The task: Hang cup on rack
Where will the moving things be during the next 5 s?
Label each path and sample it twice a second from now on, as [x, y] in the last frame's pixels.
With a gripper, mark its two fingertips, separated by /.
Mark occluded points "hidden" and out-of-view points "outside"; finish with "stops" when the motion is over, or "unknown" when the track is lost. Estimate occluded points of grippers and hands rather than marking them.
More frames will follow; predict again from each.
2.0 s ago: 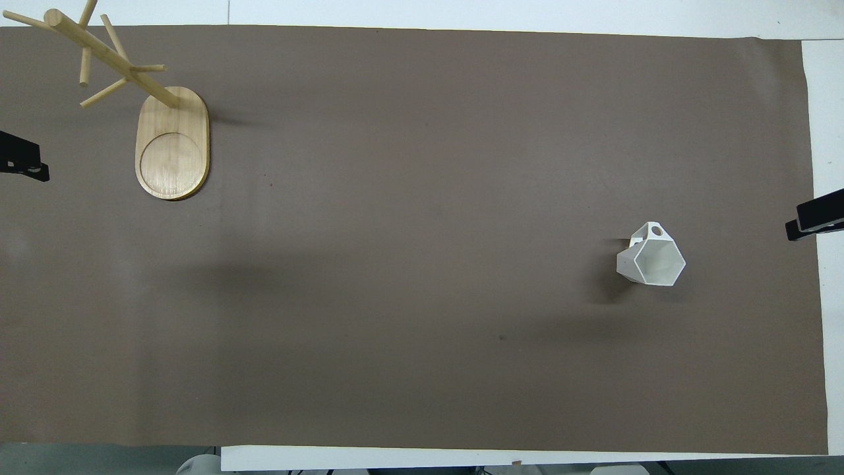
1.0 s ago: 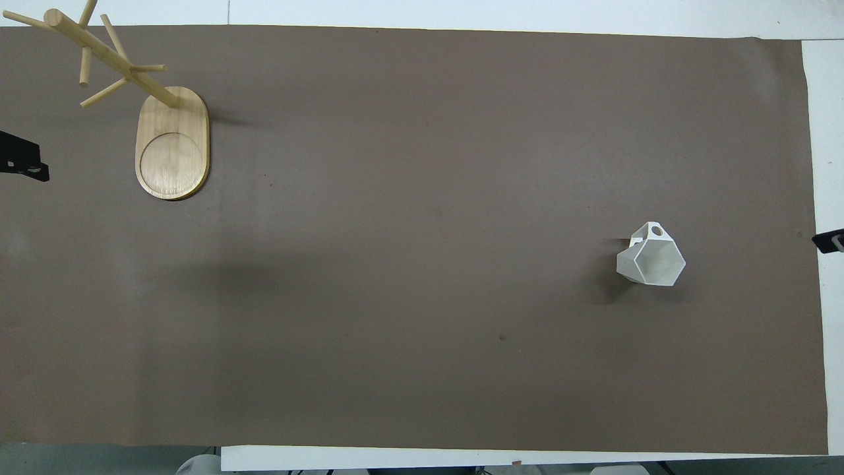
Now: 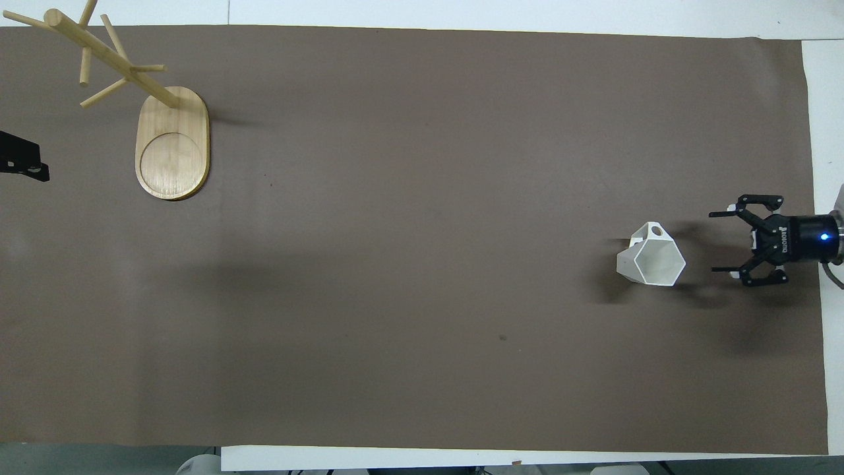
white hexagonal cup: [651, 256] [651, 256] [651, 256] [651, 256] [646, 254] [630, 250] [570, 219] [471, 178] [424, 186] stops
robot's left gripper: [39, 171]/outside [47, 169]/outside [51, 173]/outside [67, 172]/outside [63, 172]/outside [63, 169]/outside [138, 171]/[68, 180] [299, 198]/[231, 212] [382, 191]/[318, 212] [404, 181]/[344, 204] [416, 177]/[360, 201]
robot's right gripper: [709, 215]/[712, 265] [673, 236]/[675, 284] [652, 237]/[656, 284] [640, 243]/[646, 289] [625, 236]/[631, 283] [607, 240]/[613, 278] [539, 204]/[543, 244] [456, 165]/[452, 210] [415, 175]/[407, 219] stops

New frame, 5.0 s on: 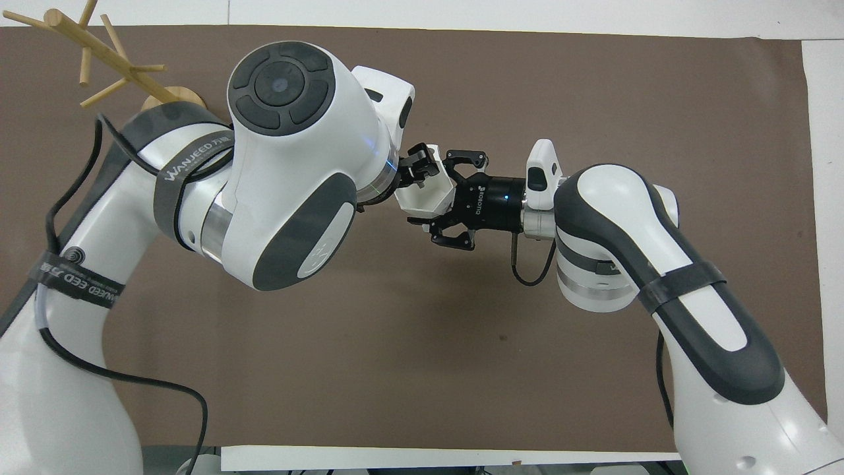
white hexagonal cup: [426, 185] [428, 185] [428, 184] [426, 183] [390, 166] [301, 122] [270, 93] [244, 76] [211, 78] [186, 86] [169, 89]
robot's left gripper: [416, 179]/[361, 202] [401, 195]/[395, 198] [402, 194]/[400, 195] [402, 193]/[400, 193] [379, 178]/[377, 179] [276, 136]/[275, 137] [257, 116]/[256, 117] [215, 86]/[215, 87] [196, 104]/[196, 106] [167, 109]/[166, 110] [150, 114]/[150, 116]
robot's right gripper: [418, 173]/[410, 216] [418, 173]/[410, 217] [421, 172]/[412, 216] [429, 167]/[418, 220] [488, 167]/[483, 221] [617, 178]/[624, 235] [747, 184]/[746, 238] [806, 187]/[765, 224] outside/[783, 236] [838, 229]/[766, 231] outside/[780, 230]

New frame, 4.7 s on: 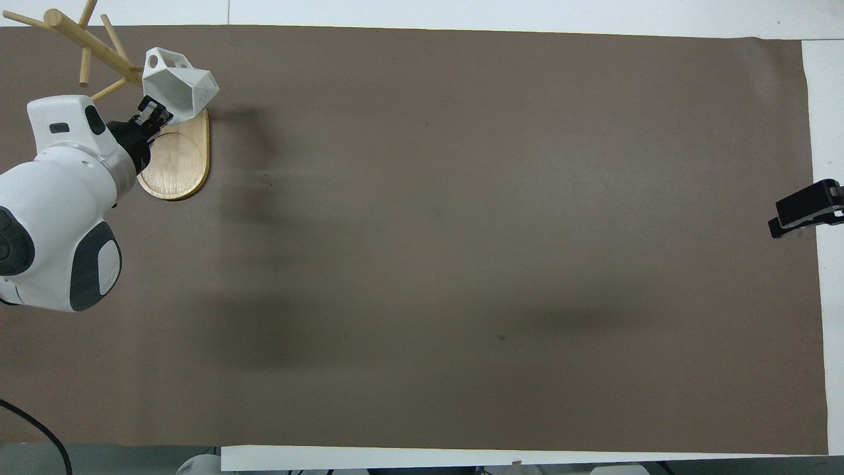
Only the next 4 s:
white hexagonal cup: [179, 86] [161, 91] [166, 84] [165, 88] stops
robot's left gripper: [163, 111]/[163, 112] [145, 115]/[144, 116] [148, 115]/[143, 124] [162, 128]/[150, 148] [203, 145]/[176, 177] [224, 172]/[178, 203] [152, 210]/[85, 226] [88, 204]/[12, 220] [52, 207]/outside

